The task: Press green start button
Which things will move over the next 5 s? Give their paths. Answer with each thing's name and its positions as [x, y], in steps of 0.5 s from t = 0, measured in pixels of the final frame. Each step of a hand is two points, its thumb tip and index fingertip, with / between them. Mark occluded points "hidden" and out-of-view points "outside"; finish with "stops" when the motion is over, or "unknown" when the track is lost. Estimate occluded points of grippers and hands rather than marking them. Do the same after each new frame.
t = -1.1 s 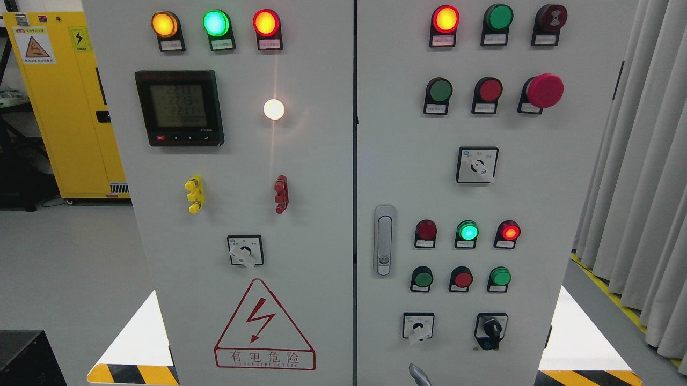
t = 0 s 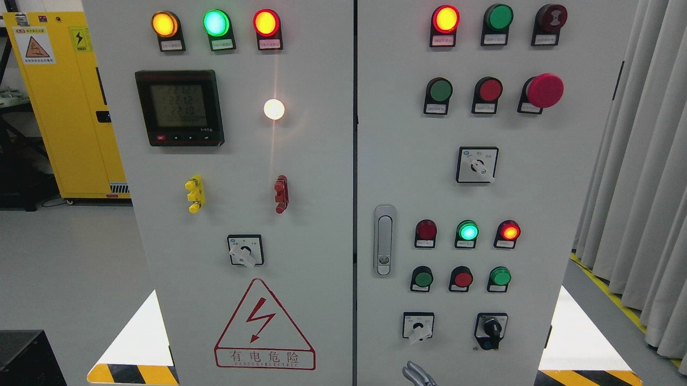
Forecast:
robot hand: [411, 385]/[409, 362] [410, 385]/[409, 347] [424, 366]/[430, 306] [424, 343]/[427, 287] [420, 336]/[422, 281] [418, 335]/[419, 281] [416, 333]/[419, 282] [416, 331]/[419, 281] [416, 328]/[418, 280] [419, 329]/[420, 280] [422, 334]/[424, 282]

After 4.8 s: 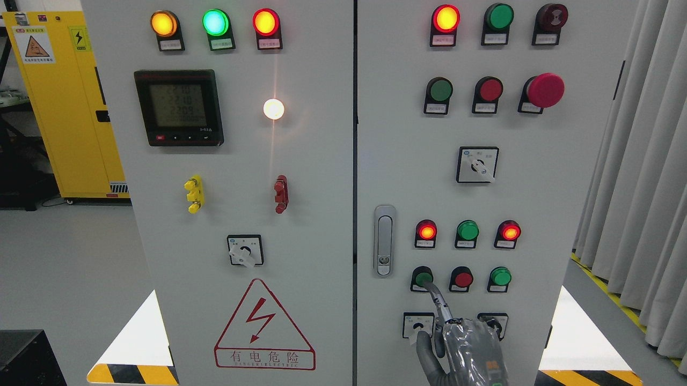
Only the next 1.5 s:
robot hand: [422, 332]/[423, 281] [422, 336]/[425, 283] [422, 342]/[433, 289] [422, 345]/[438, 293]

